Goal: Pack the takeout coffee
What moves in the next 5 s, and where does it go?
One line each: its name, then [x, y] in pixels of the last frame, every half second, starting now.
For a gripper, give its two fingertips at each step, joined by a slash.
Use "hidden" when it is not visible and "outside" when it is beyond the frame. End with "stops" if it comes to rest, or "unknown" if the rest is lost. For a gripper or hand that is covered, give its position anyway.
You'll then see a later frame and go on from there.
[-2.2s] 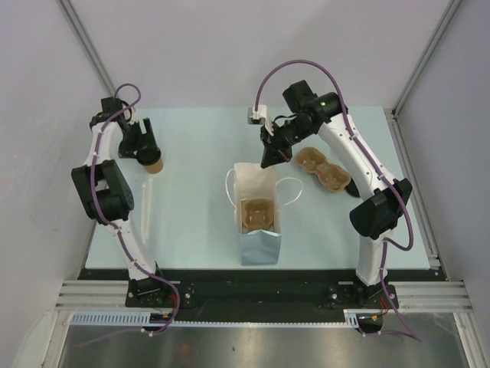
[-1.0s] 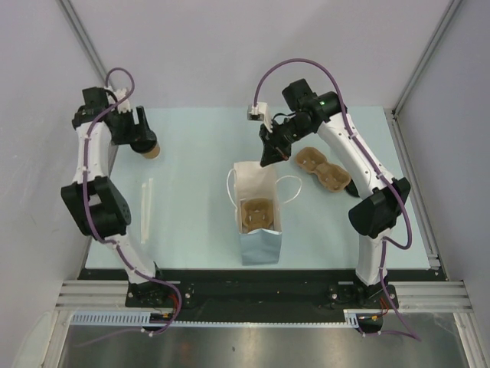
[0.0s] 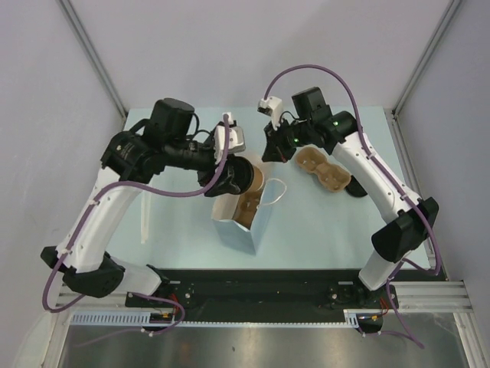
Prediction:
light blue paper bag: [245, 205] [242, 207] [239, 212] [238, 205] [239, 205] [238, 204] [236, 201] [235, 213] stops
brown pulp cup carrier: [249, 208] [244, 206] [240, 207] hidden hidden hidden [245, 200] [240, 203] stops
robot's left gripper: [236, 160]/[240, 189] [229, 175]/[235, 199] [226, 179]/[233, 203] [228, 181]/[232, 206] [228, 187]/[232, 212] [222, 190]/[228, 214] [219, 191]/[226, 216] [217, 200]/[224, 224] [224, 195]/[232, 219] [232, 197]/[240, 221] [237, 195]/[245, 219]
robot's right gripper: [263, 159]/[263, 159] [265, 161]/[265, 161] [272, 178]/[272, 178] [273, 183]/[283, 171] [253, 168]/[259, 147] [248, 164]/[248, 163] [255, 168]/[255, 168] [252, 186]/[252, 186] stops

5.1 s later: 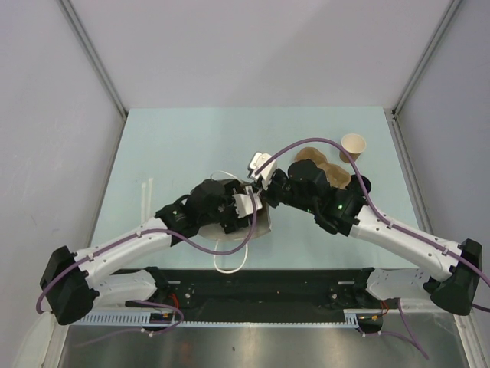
light blue paper bag: [232, 210] [232, 208] [233, 205] [234, 196] [236, 184] [236, 181] [235, 180] [235, 183] [236, 183] [235, 176] [232, 172]
brown pulp cup carrier: [239, 204] hidden hidden hidden hidden hidden hidden [234, 189] [234, 189] hidden hidden
robot's left gripper: [238, 195]/[246, 218] [242, 193]/[250, 216] [244, 194]/[251, 217] [246, 189]/[253, 210] [247, 185]/[255, 205] [251, 183]/[258, 202] [247, 182]/[254, 201] [242, 174]/[252, 196] [239, 157]/[251, 181] [191, 128]/[213, 146] [144, 194]/[158, 194]
robot's right gripper: [250, 185]/[250, 185] [251, 183]/[251, 183] [253, 180]/[253, 180] [257, 167]/[257, 167] [256, 158]/[256, 158] [254, 154]/[254, 154] [253, 153]/[253, 153] [252, 154]/[252, 154] [252, 154]/[252, 154] [258, 150]/[258, 150] [260, 149]/[261, 148]

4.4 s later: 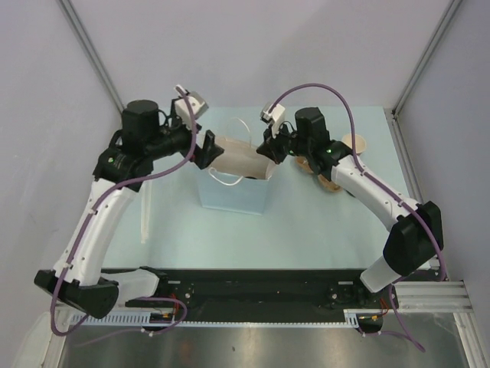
white wrapped straw: [149, 209] [149, 209] [149, 209] [149, 209] [149, 207] [160, 181] [187, 117] [231, 123] [240, 148] [243, 168] [242, 176]
white wrapped straw: [143, 213] [143, 213] [143, 213] [143, 213] [138, 209] [128, 202] [128, 202] [128, 202] hidden hidden [128, 202]
robot's left gripper: [202, 128]/[223, 148] [143, 188]/[161, 188] [141, 201]/[149, 200] [145, 193]/[151, 193] [149, 196]/[151, 196] [153, 165]/[153, 165] [189, 106]/[189, 106] [241, 115]/[241, 115] [244, 148]/[244, 148] [235, 143]/[237, 154] [221, 107]/[230, 129]
robot's right gripper: [258, 150]/[258, 150] [260, 148]/[260, 147] [260, 150]/[262, 147] [260, 147]/[264, 142] [259, 147]/[266, 139] [254, 137]/[271, 119] [247, 121]/[263, 102] [273, 114]/[293, 98] [282, 126]/[303, 111] [283, 129]/[305, 115] [272, 151]/[289, 130]

